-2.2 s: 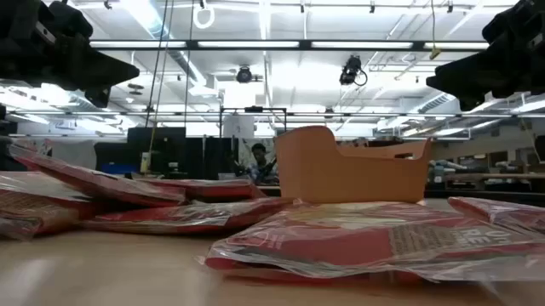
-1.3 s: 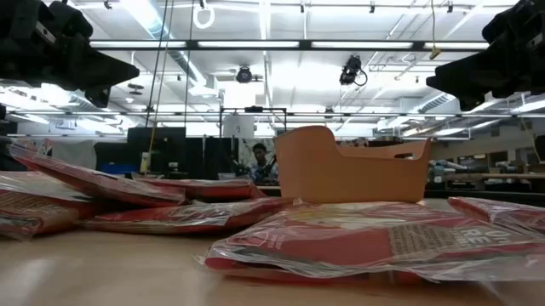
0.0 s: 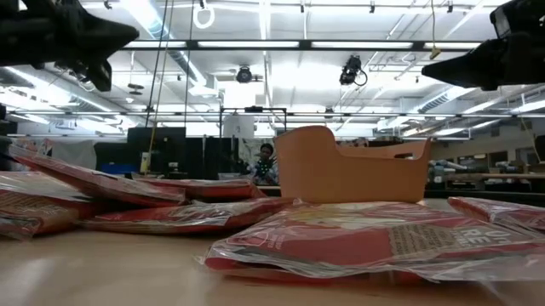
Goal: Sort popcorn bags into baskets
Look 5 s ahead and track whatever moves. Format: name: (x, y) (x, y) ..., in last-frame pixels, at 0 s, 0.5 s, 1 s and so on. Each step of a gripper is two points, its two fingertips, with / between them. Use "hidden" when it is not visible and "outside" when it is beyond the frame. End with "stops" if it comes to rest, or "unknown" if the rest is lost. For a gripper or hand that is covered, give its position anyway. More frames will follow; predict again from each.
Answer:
red popcorn bag: (199, 190) (199, 190) (199, 190) (199, 190) (199, 190) (199, 190) (199, 190) (193, 187) (199, 152) (245, 117) (303, 141)
robot's left gripper: (136, 31)/(136, 30) outside outside outside (129, 0)/outside stops
robot's right gripper: (423, 70)/(421, 72) outside outside/(414, 9) (345, 49)/(344, 55) (299, 103)/(297, 104) (279, 159)/(263, 144) (272, 191)/(253, 176) (247, 208)/(235, 198) (239, 165)/(239, 164) (280, 90)/(280, 90) (359, 130)/(358, 129)

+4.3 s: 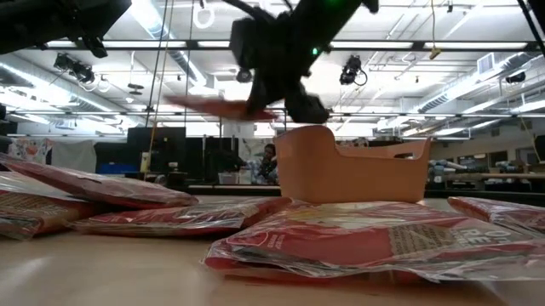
red popcorn bag: (221, 108) (280, 132) (339, 155) (362, 167) hidden hidden hidden hidden hidden hidden hidden
red popcorn bag: (94, 185) (94, 185) (94, 185) (94, 185) (94, 185) (94, 185) (94, 185) (94, 185) (102, 188) (123, 189) (153, 162)
robot's left gripper: outside (130, 1)/outside (130, 1)/outside (130, 1)/outside (130, 1)/outside (132, 4)/outside (136, 13)/(133, 6) (142, 37)/(138, 29) stops
robot's right gripper: (251, 109)/(251, 108) (330, 105)/(330, 104) (371, 161)/(370, 159) (350, 128)/(345, 116) (274, 97)/(266, 85) (229, 133)/(219, 119) (158, 132)/(156, 121) (52, 159)/(70, 137) (66, 197)/(88, 155) (115, 204)/(120, 192) (144, 125)/(144, 124)

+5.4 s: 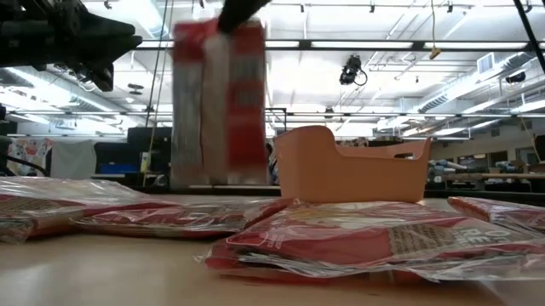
red popcorn bag: (219, 104) (287, 28) (345, 67) (374, 128) hidden hidden hidden hidden hidden hidden hidden
robot's left gripper: (140, 39)/(135, 30) (140, 41)/(136, 32) (140, 41)/(136, 33) (140, 44)/(136, 35) (140, 44)/(136, 36) (140, 44)/(136, 36) (140, 45)/(136, 37) (141, 47)/(137, 39) stops
robot's right gripper: (224, 28)/(225, 28) outside (342, 36)/(343, 35) (370, 102)/(370, 101) (337, 140)/(340, 139) (283, 99)/(289, 100) (225, 89)/(230, 91) (284, 142)/(279, 144) (475, 170)/(442, 175) (429, 152)/(404, 163) (494, 181)/(451, 196)

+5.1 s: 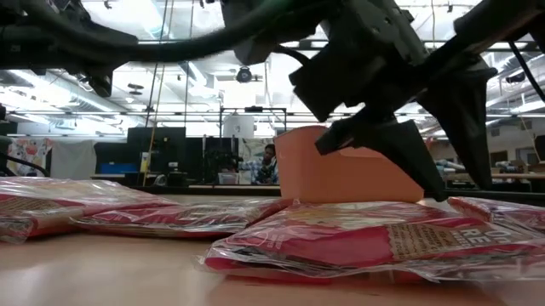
red popcorn bag: (515, 217) (515, 217) (525, 217) (475, 185) (382, 100) (350, 76) (357, 127) (368, 168) hidden hidden hidden
robot's right gripper: (496, 184)/(452, 198) (518, 199)/(472, 213) (511, 227)/(505, 228) (432, 168)/(430, 169) (371, 79)/(370, 79) (351, 53)/(351, 52) (357, 106)/(356, 105) (370, 156)/(368, 155) (341, 115)/(340, 113) (290, 65)/(287, 68) (335, 103)/(311, 101)

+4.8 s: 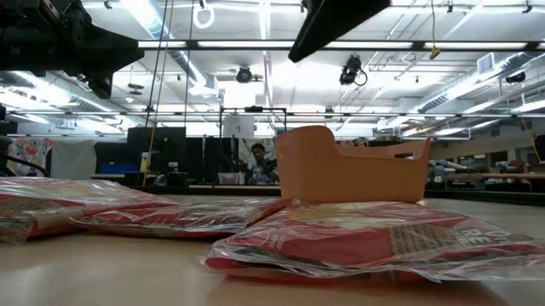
red popcorn bag: (375, 242) (375, 242) (356, 240) (312, 227) (315, 189) (383, 130) (399, 116) (388, 134) (378, 153) (370, 168) hidden
red popcorn bag: (184, 218) (184, 218) (183, 217) (179, 216) (193, 211) (238, 203) stops
red popcorn bag: (49, 207) (49, 207) (49, 207) (49, 207) (55, 207) (70, 207) stops
robot's right gripper: (302, 57)/(293, 62) (437, 168)/(377, 146) (461, 243)/(402, 207) (395, 235)/(366, 214) (372, 155)/(369, 153) (412, 116)/(411, 115) (411, 106)/(411, 106) (394, 94)/(393, 93) (374, 134)/(374, 133) (370, 145)/(367, 139) (305, 83)/(303, 79)

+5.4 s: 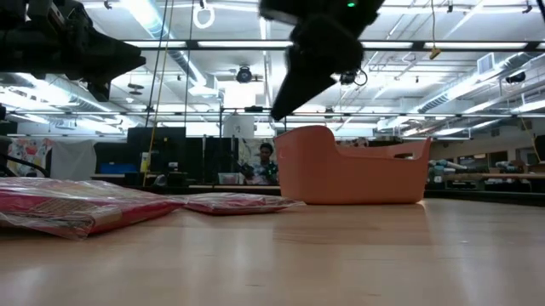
red popcorn bag: (238, 203) (237, 203) (264, 203) (328, 206) (359, 207) (359, 207) (359, 207) (355, 206) (356, 193) (368, 168) (381, 149)
robot's right gripper: (271, 120)/(271, 118) (212, 184)/(216, 179) (251, 211)/(254, 207) (385, 197)/(373, 193) (322, 171)/(323, 162) (319, 188)/(324, 169) (323, 216)/(330, 189) (346, 221)/(346, 212) (362, 194)/(362, 194) (364, 153)/(364, 153) (372, 110)/(372, 109)

